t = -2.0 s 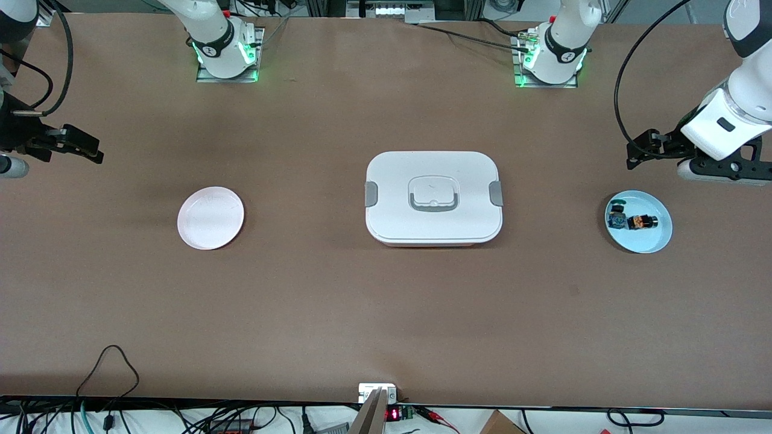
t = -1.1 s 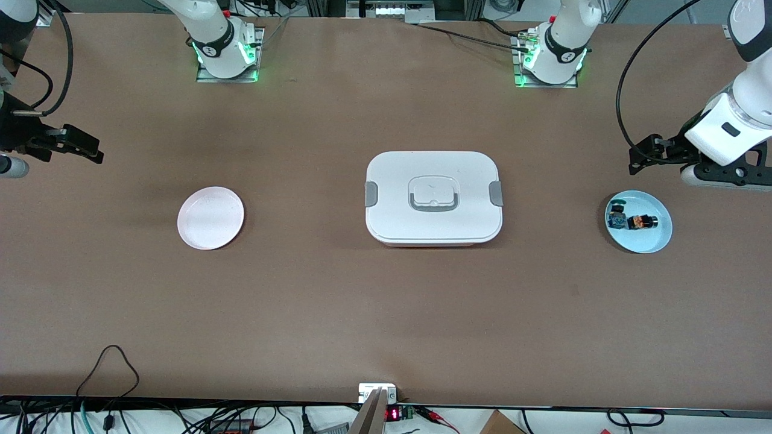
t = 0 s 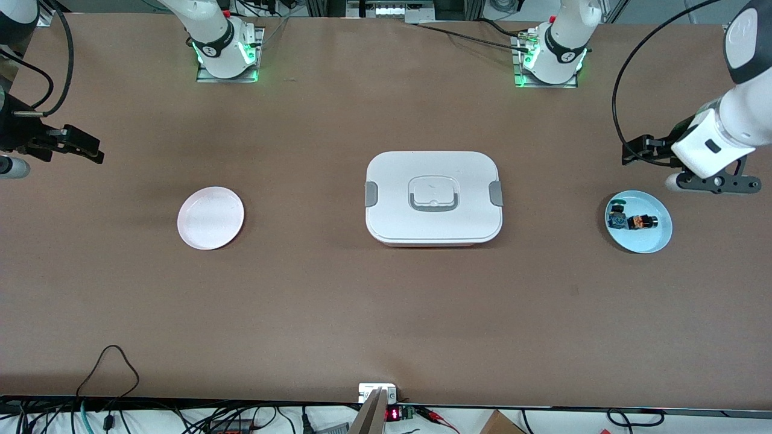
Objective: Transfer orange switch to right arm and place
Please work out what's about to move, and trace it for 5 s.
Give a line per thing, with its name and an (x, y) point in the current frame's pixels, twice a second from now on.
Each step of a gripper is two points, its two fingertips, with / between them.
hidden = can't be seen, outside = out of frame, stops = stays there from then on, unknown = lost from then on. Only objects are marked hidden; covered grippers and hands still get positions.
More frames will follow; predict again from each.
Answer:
orange and black switch: (643, 222) (643, 222) (643, 222) (643, 222) (643, 222) (643, 222) (639, 220) (648, 222) (641, 212) (578, 184) (518, 175)
robot's left gripper: (625, 161)/(669, 164) (643, 189)/(685, 188) (649, 235)/(686, 236) (636, 229)/(669, 227) (635, 224)/(666, 222) (632, 225)/(662, 223) (629, 223)/(657, 221) (636, 219)/(659, 218) (643, 217)/(669, 223) (567, 171)/(582, 189) (515, 158)/(516, 186)
robot's right gripper: (55, 160)/(101, 162) (55, 160)/(101, 162) (55, 160)/(102, 162) (55, 160)/(102, 162) (55, 160)/(102, 162) (55, 160)/(102, 162) (55, 160)/(102, 162) (56, 160)/(103, 162) (57, 160)/(104, 161) (58, 160)/(104, 161) (72, 154)/(116, 154)

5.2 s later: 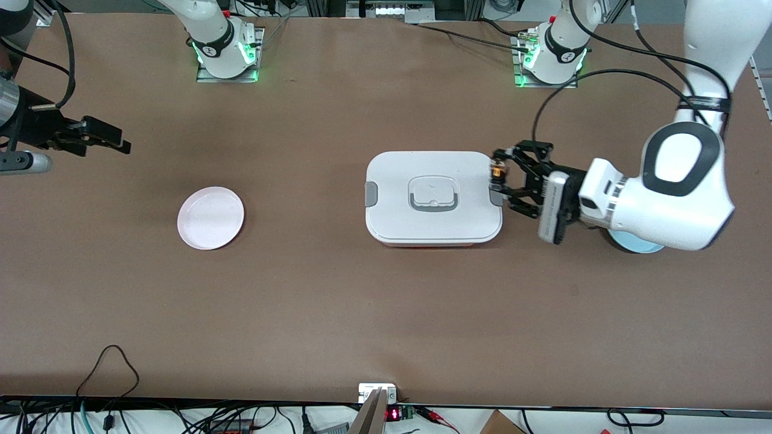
orange and black switch: (498, 172) (435, 159) (379, 153) (327, 148) (329, 148) (329, 148) (329, 148) (330, 148) (330, 147) (329, 146) (324, 150)
robot's left gripper: (493, 153)/(491, 184) (431, 138)/(423, 175) (343, 136)/(343, 174) (319, 129)/(321, 167) (319, 129)/(321, 167) (320, 130)/(322, 167) (320, 130)/(322, 168) (320, 130)/(322, 167) (321, 130)/(323, 167) (325, 124)/(328, 174) (334, 120)/(333, 171)
robot's right gripper: (89, 154)/(129, 152) (166, 163)/(189, 156) (236, 163)/(243, 159) (278, 161)/(275, 161) (314, 148)/(313, 147) (321, 142)/(321, 142) (329, 140)/(331, 139) (336, 140)/(338, 139) (339, 140)/(340, 139) (339, 140)/(340, 139) (333, 145)/(334, 143)

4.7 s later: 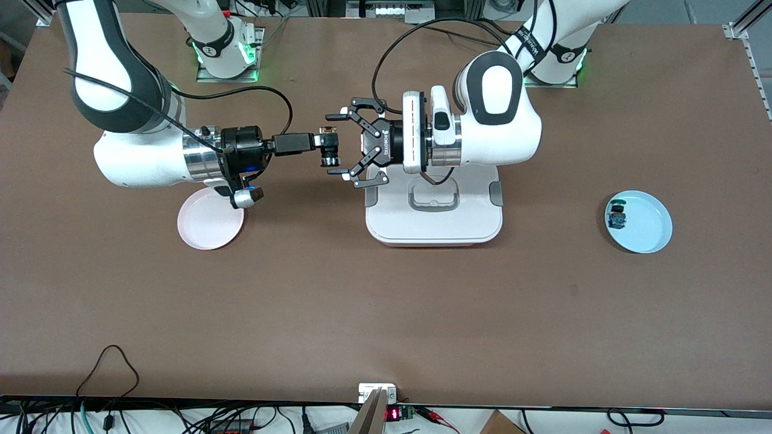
orange and black switch: (328, 147) (317, 153) (292, 161) (268, 163) (236, 169) (204, 175) (185, 189) (186, 201) (197, 207) (207, 210) (211, 210)
robot's left gripper: (326, 122)/(328, 172) (348, 119)/(344, 170) (371, 111)/(363, 159) (388, 99)/(382, 145) (458, 109)/(465, 153) (495, 113)/(521, 149) (546, 130)/(582, 160) (596, 153)/(650, 162) (619, 143)/(670, 146) (627, 147)/(677, 149) (631, 150)/(681, 150)
robot's right gripper: (338, 141)/(339, 140) (329, 148)/(329, 147) (302, 156)/(301, 155) (277, 156)/(278, 154) (246, 161)/(252, 156) (207, 170)/(216, 161) (174, 192)/(183, 180) (177, 209)/(184, 196) (189, 215)/(195, 202) (200, 220)/(204, 207) (205, 220)/(208, 207)

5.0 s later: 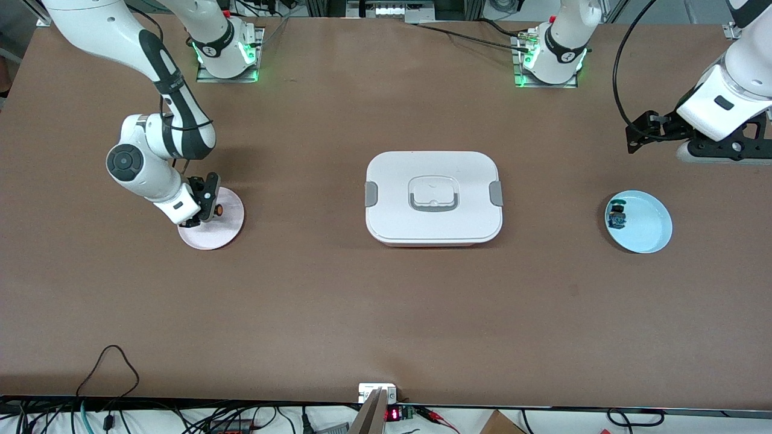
robot's right gripper: (205, 220)/(208, 207) (210, 221)/(213, 205) (196, 230)/(204, 200) (166, 234)/(178, 201) (142, 220)/(171, 191) (143, 192)/(180, 184) (91, 180)/(129, 181) (14, 161)/(64, 166) (30, 174)/(78, 178) (31, 158)/(78, 161) (47, 152)/(94, 153)

